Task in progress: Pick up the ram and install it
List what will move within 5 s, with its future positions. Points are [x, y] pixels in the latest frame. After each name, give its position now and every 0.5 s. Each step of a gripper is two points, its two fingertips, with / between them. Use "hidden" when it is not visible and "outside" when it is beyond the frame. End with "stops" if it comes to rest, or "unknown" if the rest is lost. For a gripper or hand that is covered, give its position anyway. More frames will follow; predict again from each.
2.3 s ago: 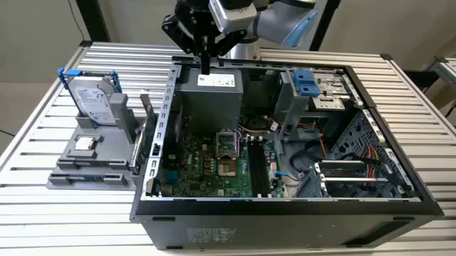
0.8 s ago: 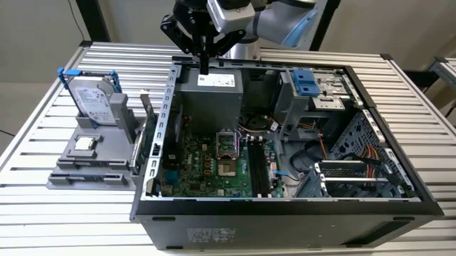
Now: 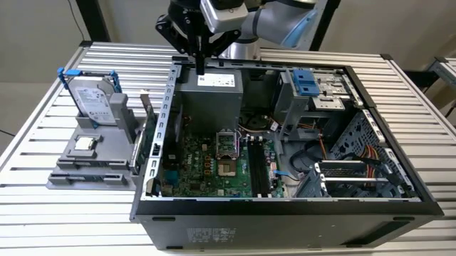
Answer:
gripper: [202, 72]/[202, 72] [201, 72]/[201, 72] [201, 72]/[201, 72] [200, 72]/[200, 72] [199, 72]/[199, 72] [199, 72]/[199, 72] [198, 72]/[198, 72] [196, 72]/[196, 72] [194, 72]/[194, 72] [193, 72]/[193, 72] [190, 72]/[190, 72]

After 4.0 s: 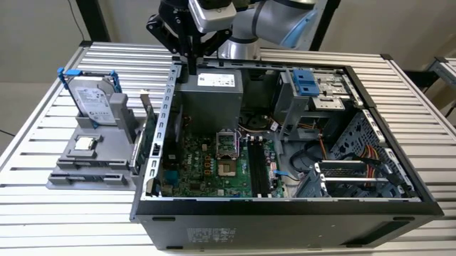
gripper: [194, 72]/[194, 72] [193, 72]/[193, 72] [190, 72]/[190, 72] [187, 72]/[187, 72] [184, 72]/[184, 72] [182, 72]/[182, 72] [179, 72]/[179, 72] [176, 72]/[176, 72] [173, 72]/[173, 72] [169, 72]/[169, 72] [166, 72]/[166, 72]

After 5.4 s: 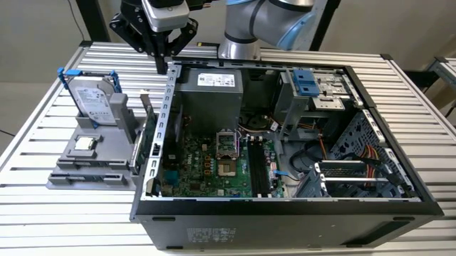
gripper: [164, 72]/[164, 72] [162, 72]/[162, 72] [160, 71]/[160, 71] [158, 71]/[158, 71] [156, 71]/[156, 71] [153, 71]/[153, 71] [150, 71]/[150, 71] [148, 71]/[148, 71] [145, 71]/[145, 71] [142, 71]/[142, 71] [139, 71]/[139, 71]

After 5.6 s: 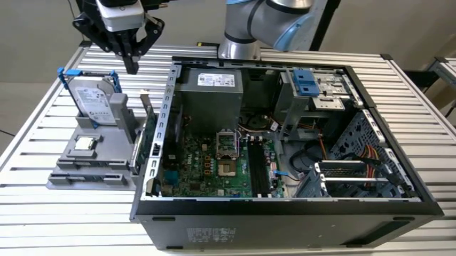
gripper: [135, 71]/[135, 71] [133, 71]/[133, 71] [130, 71]/[130, 71] [127, 71]/[127, 71] [123, 71]/[123, 71] [119, 71]/[119, 71] [115, 71]/[115, 71] [112, 71]/[112, 71] [110, 71]/[110, 71] [107, 71]/[107, 71] [105, 71]/[105, 71]

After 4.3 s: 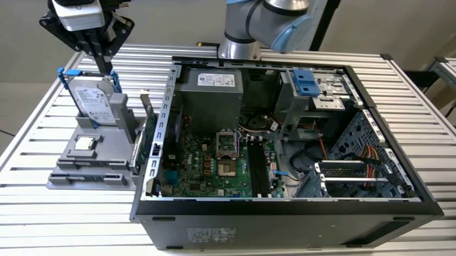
gripper: [108, 71]/[108, 71] [106, 71]/[106, 71] [103, 71]/[103, 71] [101, 71]/[101, 71] [99, 70]/[99, 70] [96, 70]/[96, 70] [93, 70]/[93, 70] [90, 70]/[90, 70] [88, 70]/[88, 70] [85, 70]/[85, 70] [81, 70]/[81, 70]

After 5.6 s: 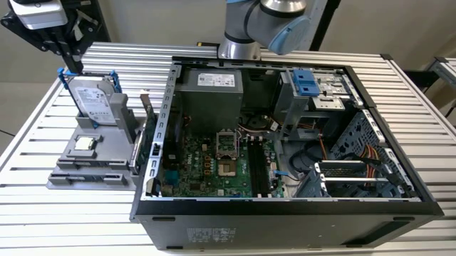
gripper: [78, 70]/[78, 70] [77, 70]/[77, 70] [76, 70]/[76, 70] [76, 70]/[76, 70] [75, 70]/[75, 70] [75, 71]/[75, 71] [74, 73]/[74, 73] [73, 75]/[73, 75] [72, 77]/[72, 77] [71, 80]/[71, 80] [69, 82]/[69, 82]

